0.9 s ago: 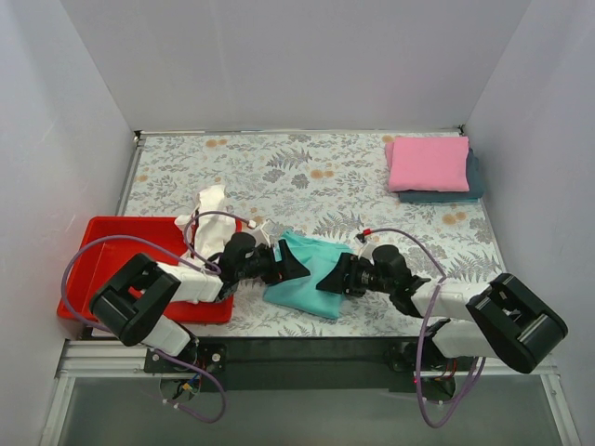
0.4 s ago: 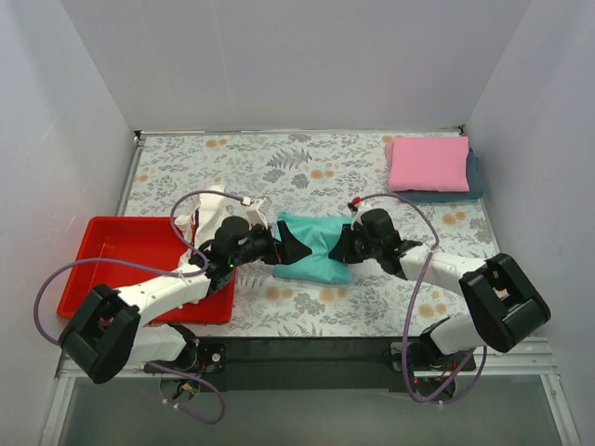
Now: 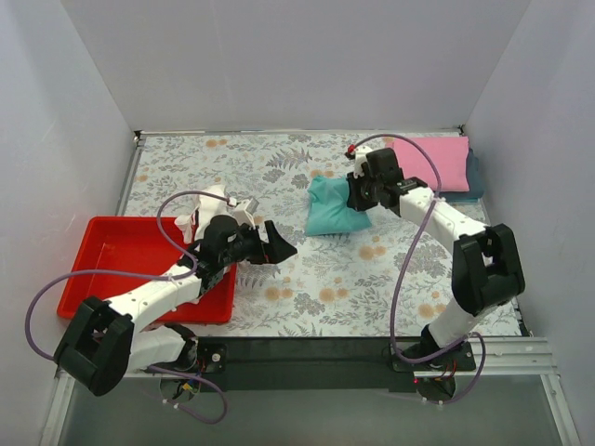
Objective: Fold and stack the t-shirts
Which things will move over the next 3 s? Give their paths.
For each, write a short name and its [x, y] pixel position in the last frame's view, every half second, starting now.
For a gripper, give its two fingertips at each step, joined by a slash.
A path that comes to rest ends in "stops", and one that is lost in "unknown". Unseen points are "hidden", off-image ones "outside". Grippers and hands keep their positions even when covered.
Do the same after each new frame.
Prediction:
folded teal t-shirt: [336, 206] [369, 151] [419, 147] [422, 151] [424, 156] stops
robot's left gripper: [285, 258]/[296, 241] [283, 263]/[295, 245] [282, 267]/[294, 249] [282, 269]/[293, 251] [281, 266]/[292, 248] [278, 250]/[288, 234] [271, 240]/[281, 224]
robot's right gripper: [350, 202]/[350, 202] [380, 142]/[380, 142] [429, 138]/[429, 137] [431, 140]/[460, 129] [432, 138]/[465, 131] [374, 202]/[404, 196] [367, 233]/[394, 228]

